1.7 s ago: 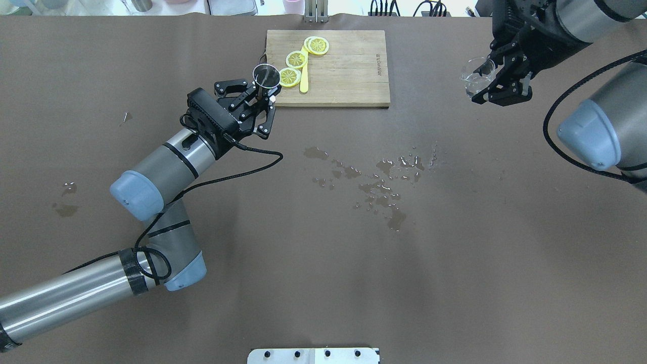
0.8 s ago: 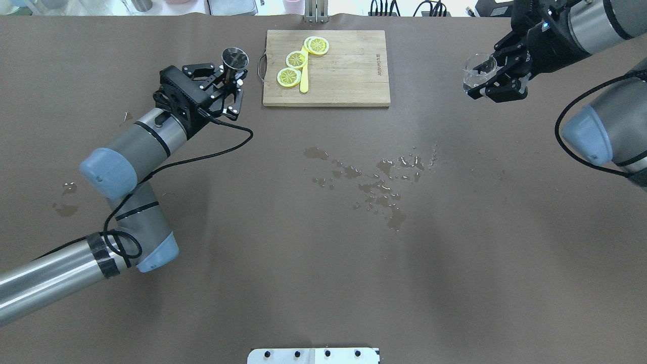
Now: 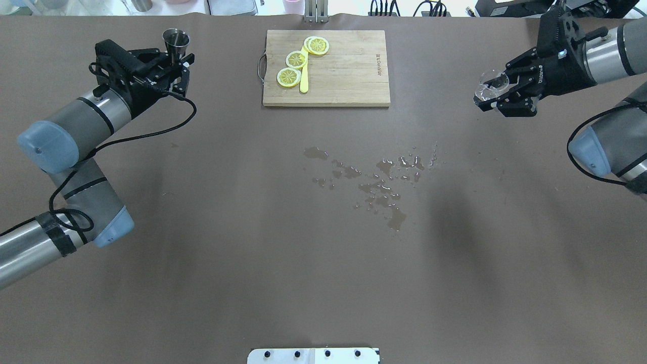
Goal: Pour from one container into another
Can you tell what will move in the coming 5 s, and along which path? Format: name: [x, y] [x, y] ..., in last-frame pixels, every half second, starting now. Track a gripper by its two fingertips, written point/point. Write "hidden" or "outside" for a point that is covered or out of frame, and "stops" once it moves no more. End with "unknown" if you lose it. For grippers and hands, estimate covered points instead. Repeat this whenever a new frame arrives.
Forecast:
steel jigger: [180, 50] [169, 60] [157, 70] [146, 80] [137, 83] [129, 85] [125, 94] [125, 112] [131, 134] [147, 154] [155, 166]
small clear glass beaker: [491, 86] [499, 103] [507, 119] [514, 136] [521, 142] [528, 147] [528, 150] [520, 151] [515, 151] [515, 146] [515, 144]
robot's left gripper: [186, 52]/[193, 58] [166, 55]/[174, 60] [156, 58]/[164, 62] [157, 76]/[165, 78] [145, 77]/[154, 78] [139, 82]/[148, 82] [126, 83]/[135, 82] [127, 103]/[136, 101] [130, 123]/[138, 121] [148, 142]/[157, 140] [156, 154]/[165, 152]
robot's right gripper: [478, 110]/[481, 92] [482, 121]/[485, 104] [480, 138]/[482, 121] [500, 152]/[501, 135] [519, 164]/[520, 147] [523, 165]/[525, 148] [514, 160]/[516, 143] [507, 161]/[508, 144] [505, 161]/[507, 145] [506, 166]/[509, 136] [507, 167]/[509, 136]

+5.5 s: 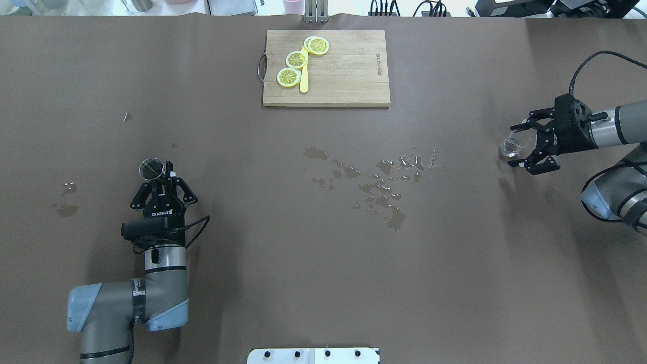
steel jigger: [160, 176] [162, 180] [164, 185] [165, 188] [165, 189] [165, 190] [165, 190] [165, 190] [165, 190] hidden hidden
robot's left gripper: [160, 163]/[169, 161] [161, 167]/[170, 166] [162, 170]/[171, 169] [163, 173]/[173, 172] [158, 173]/[177, 172] [149, 177]/[189, 174] [149, 184]/[190, 182] [134, 190]/[177, 188] [129, 195]/[173, 195] [118, 183]/[168, 183] [126, 169]/[178, 172]
robot's right gripper: [505, 164]/[507, 133] [506, 153]/[508, 122] [514, 138]/[516, 106] [529, 116]/[534, 84] [534, 87]/[544, 60] [540, 75]/[557, 57] [575, 76]/[605, 61] [614, 92]/outside [623, 98]/outside outside outside

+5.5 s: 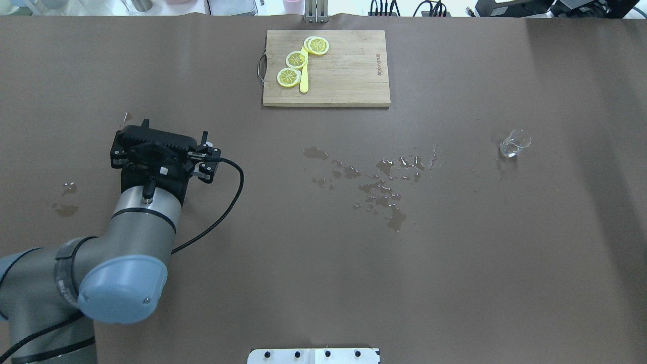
robot's left gripper: [150, 124]/[203, 135] [189, 71]/[234, 92] [168, 42]/[204, 72] [117, 40]/[147, 68] [42, 58]/[73, 76] outside/[25, 87] outside outside outside stops

